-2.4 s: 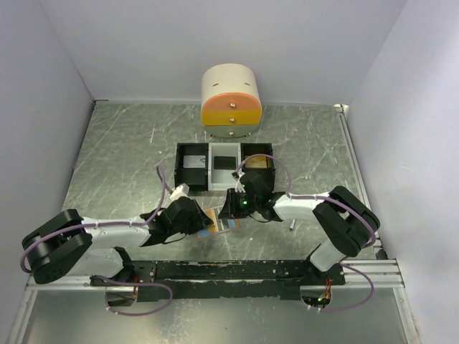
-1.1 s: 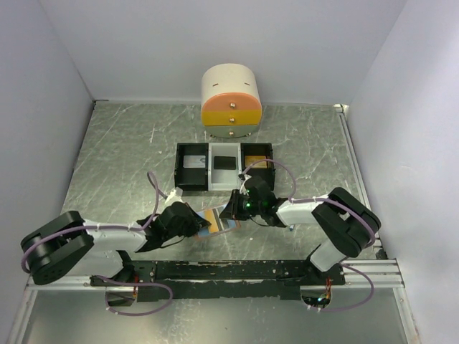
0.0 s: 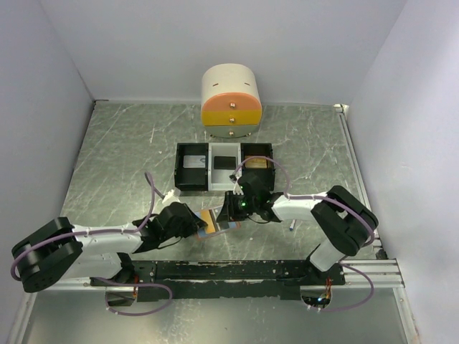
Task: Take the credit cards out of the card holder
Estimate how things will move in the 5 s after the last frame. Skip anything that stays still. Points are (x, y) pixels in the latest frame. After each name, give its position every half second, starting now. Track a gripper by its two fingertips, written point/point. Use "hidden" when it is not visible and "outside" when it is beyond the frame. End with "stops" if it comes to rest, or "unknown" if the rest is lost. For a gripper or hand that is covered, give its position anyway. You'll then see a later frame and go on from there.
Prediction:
orange credit card: (209, 221) (209, 221) (209, 220) (207, 218) (205, 216) (210, 215) (213, 214) (215, 212) (217, 210) (224, 201) (231, 188)
robot's left gripper: (204, 225)/(206, 223) (207, 225)/(210, 223) (209, 224)/(209, 224) (203, 223)/(203, 223) (204, 220)/(204, 220) (210, 219)/(210, 219) (212, 219)/(212, 219) (215, 217)/(215, 217) (216, 216)/(216, 216) (216, 215)/(216, 215) (213, 216)/(218, 219)
robot's right gripper: (217, 220)/(221, 220) (215, 221)/(219, 221) (215, 220)/(218, 221) (216, 221)/(220, 221) (216, 215)/(222, 216) (214, 217)/(219, 219) (216, 216)/(218, 216) (218, 212)/(218, 212) (219, 212)/(218, 211) (219, 211)/(219, 211) (219, 204)/(219, 204)

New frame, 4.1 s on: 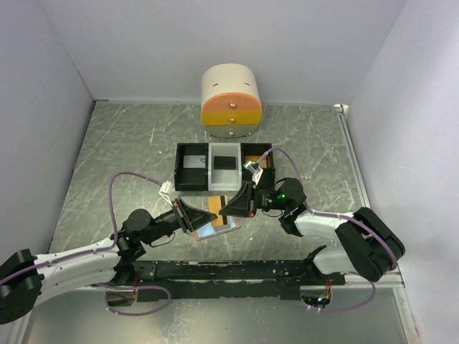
orange credit card: (218, 210) (225, 198) (233, 185) (239, 175) hidden hidden hidden hidden hidden hidden hidden
robot's left gripper: (216, 216)/(216, 216) (216, 215)/(216, 215) (208, 212)/(218, 215) (182, 209)/(200, 209) (172, 213)/(192, 211) (168, 216)/(189, 213) stops
robot's right gripper: (219, 212)/(218, 211) (219, 211)/(219, 211) (220, 193)/(220, 193) (240, 176)/(241, 176) (248, 175)/(249, 174) (264, 166)/(264, 165) (260, 168)/(260, 167) (258, 168)/(258, 167) (256, 161)/(256, 160) (253, 157)/(253, 156) (252, 161)/(253, 156)

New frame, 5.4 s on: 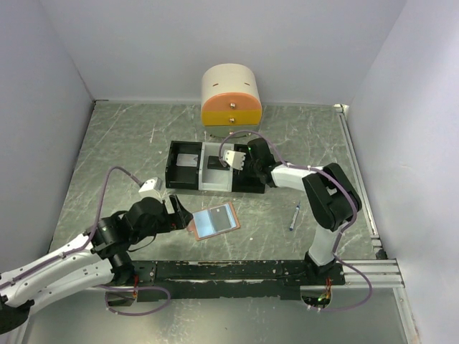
robot's left gripper: (171, 219)/(192, 215) (174, 219)/(194, 216) (187, 217)/(205, 215) (193, 223)/(211, 220) (190, 232)/(204, 229) (194, 231)/(205, 229) stops
robot's right gripper: (250, 167)/(252, 157) (245, 158)/(251, 147) (233, 174)/(248, 170) (224, 211)/(232, 210) (222, 220)/(227, 219) (224, 217)/(230, 217) (223, 219)/(226, 219) (220, 216)/(222, 216) (214, 216)/(218, 215) (218, 214)/(226, 213) (218, 217)/(226, 216)

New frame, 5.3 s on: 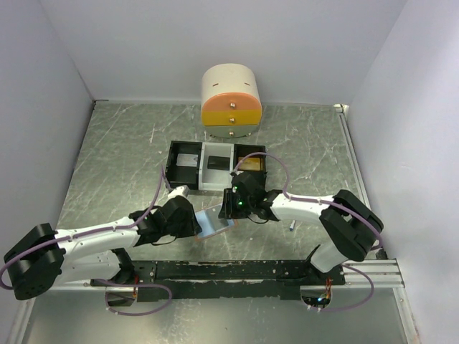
black credit card: (217, 219) (210, 220) (203, 220) (196, 222) (194, 223) (195, 224) (196, 224) (199, 223) stops
robot's left gripper: (195, 230)/(201, 229) (195, 232)/(200, 231) (195, 231)/(200, 230) (191, 228)/(196, 227) (178, 226)/(185, 224) (185, 227)/(192, 226) (187, 228)/(194, 226) (189, 231)/(195, 230) (190, 227)/(197, 225) (191, 230)/(196, 229) (192, 230)/(195, 229)
robot's right gripper: (219, 216)/(226, 216) (212, 218)/(217, 218) (204, 217)/(208, 217) (196, 222)/(200, 222) (192, 223)/(197, 223) (196, 220)/(201, 220) (199, 220)/(205, 219) (202, 218)/(207, 218) (204, 219)/(207, 219) stops

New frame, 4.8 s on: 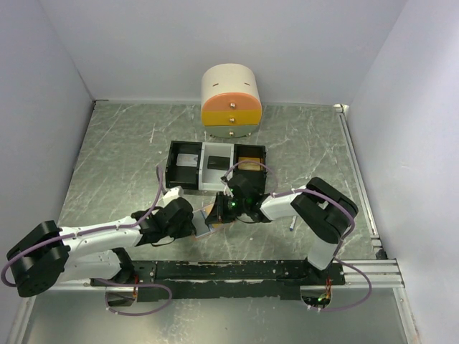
brown card holder with blue sleeves: (208, 220) (208, 220) (208, 220) (208, 220) (210, 220) (210, 220) (210, 220) (210, 220) (211, 224) (213, 229) (213, 228)
robot's left gripper: (191, 230)/(195, 229) (192, 230)/(194, 229) (192, 230)/(194, 229) (199, 221)/(206, 220) (197, 228)/(201, 227) (196, 229)/(198, 228) (197, 228)/(199, 228) (195, 229)/(197, 229) (193, 228)/(196, 227) (200, 230)/(204, 229) (197, 232)/(199, 231)

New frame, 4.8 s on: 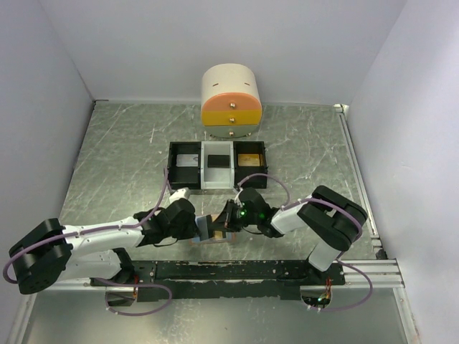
black credit card: (205, 228) (205, 227) (206, 225) (209, 223) (211, 221) (210, 221) (208, 222) (208, 216) (211, 201) (221, 179) hidden
robot's left gripper: (197, 232)/(199, 232) (197, 232)/(199, 231) (197, 231)/(198, 231) (197, 231)/(198, 231) (195, 231)/(197, 231) (193, 231)/(196, 230) (192, 229)/(198, 228) (189, 228)/(200, 226) (181, 217)/(200, 214) (160, 190)/(181, 186) (137, 184)/(160, 179)
robot's right gripper: (209, 227)/(210, 227) (207, 226)/(209, 227) (208, 224)/(209, 224) (211, 223)/(211, 223) (212, 220)/(213, 220) (212, 221)/(213, 221) (210, 222)/(211, 222) (210, 218)/(211, 218) (212, 202)/(213, 202) (229, 174)/(229, 174) (225, 168)/(225, 167)

